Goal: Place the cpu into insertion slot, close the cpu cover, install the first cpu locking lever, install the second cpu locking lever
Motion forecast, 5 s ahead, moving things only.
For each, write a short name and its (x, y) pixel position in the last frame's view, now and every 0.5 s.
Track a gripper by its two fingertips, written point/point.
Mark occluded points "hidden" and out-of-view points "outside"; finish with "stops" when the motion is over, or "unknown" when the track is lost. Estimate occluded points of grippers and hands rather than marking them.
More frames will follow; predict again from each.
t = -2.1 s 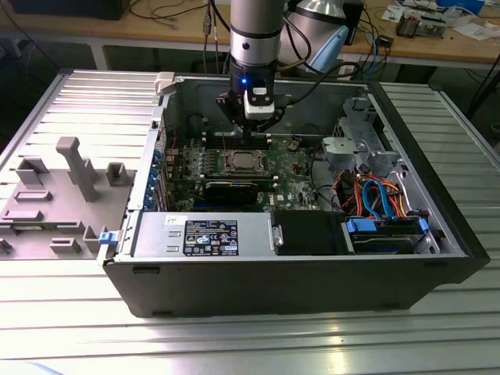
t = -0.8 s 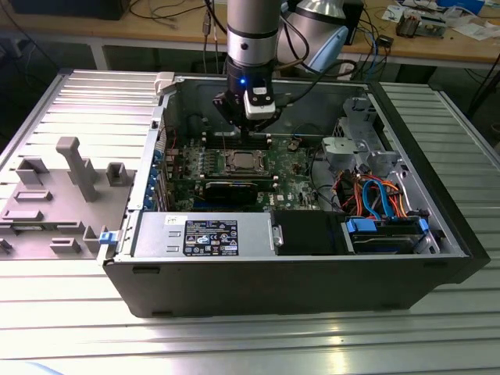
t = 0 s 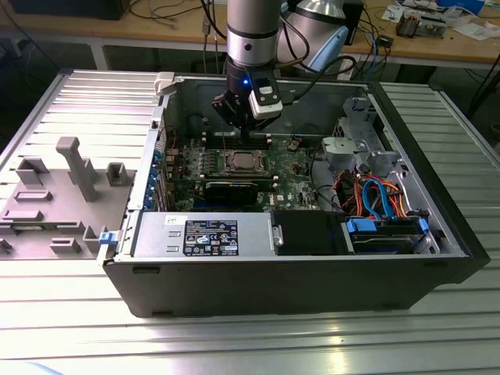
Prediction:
gripper: (245, 142)/(245, 142) (245, 142)/(245, 142) (245, 142)/(244, 142) (244, 142)/(244, 142) (244, 142)/(244, 142) (244, 142)/(244, 142) (244, 142)/(244, 142) (243, 142)/(243, 142) (237, 142)/(237, 142) (230, 142)/(229, 142) (228, 142)/(227, 142)

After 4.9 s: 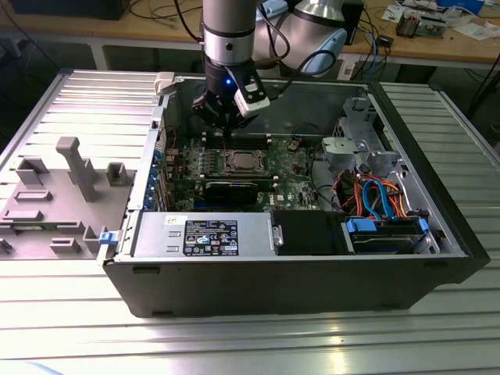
gripper: (228, 142)/(227, 142) (228, 142)/(227, 142) (227, 142)/(227, 142) (225, 142)/(225, 142) (224, 142)/(224, 142) (224, 141)/(224, 141) (224, 141)/(224, 141) (222, 141)/(222, 141) (218, 141)/(218, 141) (216, 140)/(215, 140) (215, 137)/(215, 137)

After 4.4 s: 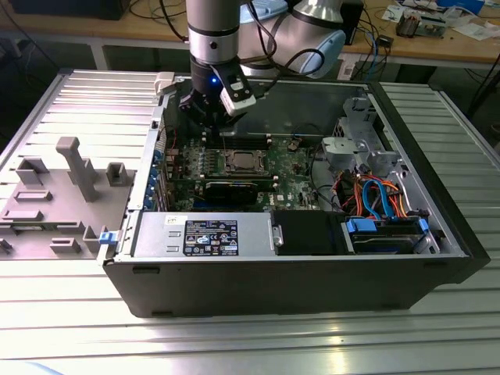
metal cpu locking lever: (223, 137) (223, 137) (223, 137) (223, 137) (229, 136) (237, 142) (241, 144) stops
gripper: (216, 141)/(216, 141) (215, 138)/(215, 138) (215, 135)/(215, 135) (215, 133)/(215, 133) (222, 133)/(222, 133) (224, 133)/(224, 133) (225, 132)/(225, 132) (227, 132)/(226, 132) (228, 133)/(228, 133) (231, 135)/(231, 135) (234, 138)/(234, 138)

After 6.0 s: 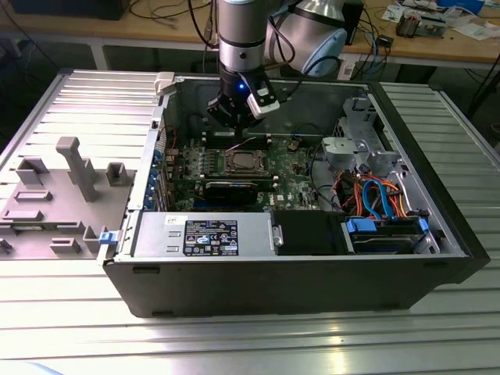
gripper: (238, 140)/(238, 140) (240, 139)/(240, 139) (242, 140)/(242, 140) (245, 140)/(244, 140) (247, 141)/(247, 141) (250, 143)/(249, 143) (251, 144)/(251, 144) stops

